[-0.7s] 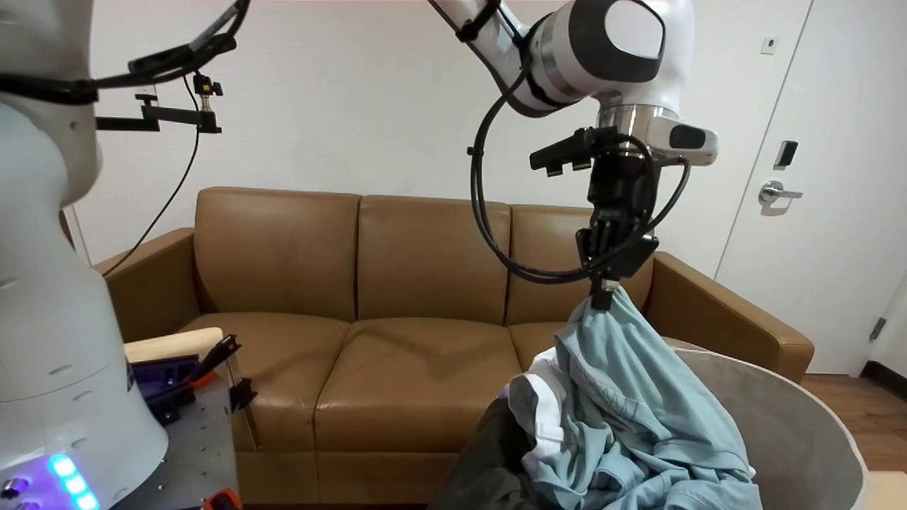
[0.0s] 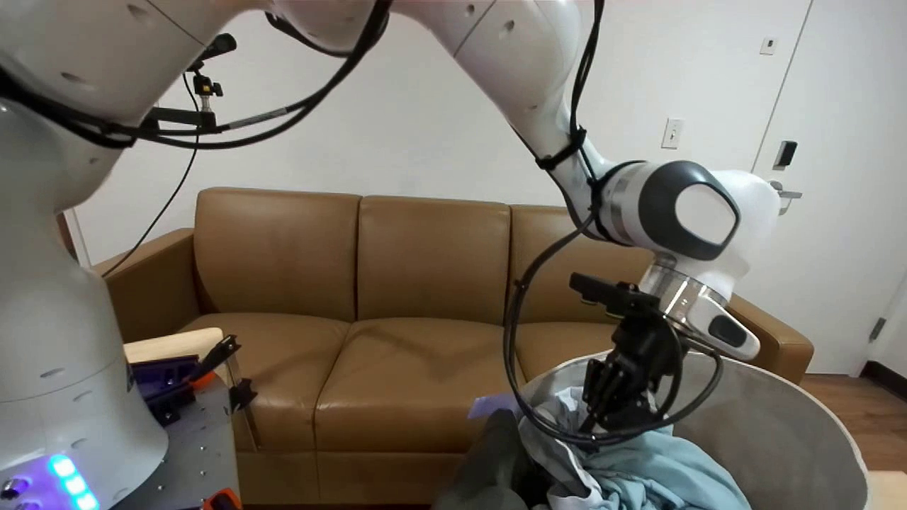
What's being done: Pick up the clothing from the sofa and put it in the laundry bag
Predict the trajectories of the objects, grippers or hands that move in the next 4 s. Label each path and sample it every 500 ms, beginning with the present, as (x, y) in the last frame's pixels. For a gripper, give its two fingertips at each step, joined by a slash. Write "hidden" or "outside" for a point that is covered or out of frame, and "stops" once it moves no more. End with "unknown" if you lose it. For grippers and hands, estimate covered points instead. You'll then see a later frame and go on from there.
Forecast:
light blue garment: (656, 473) (660, 480) (664, 487) (668, 492) (671, 495) (674, 498) (675, 495) (675, 487) (676, 479)
white and gray garment: (564, 446) (568, 450) (571, 453) (570, 457) (566, 460) (562, 463) (574, 468) (583, 469) (587, 468)
gripper: (583, 449)/(582, 447) (592, 461)/(591, 460) (594, 479)/(593, 477) (618, 472)/(617, 471) (650, 499)/(650, 497) outside outside/(649, 504) (705, 484)/(693, 426) (687, 380)/(656, 333)

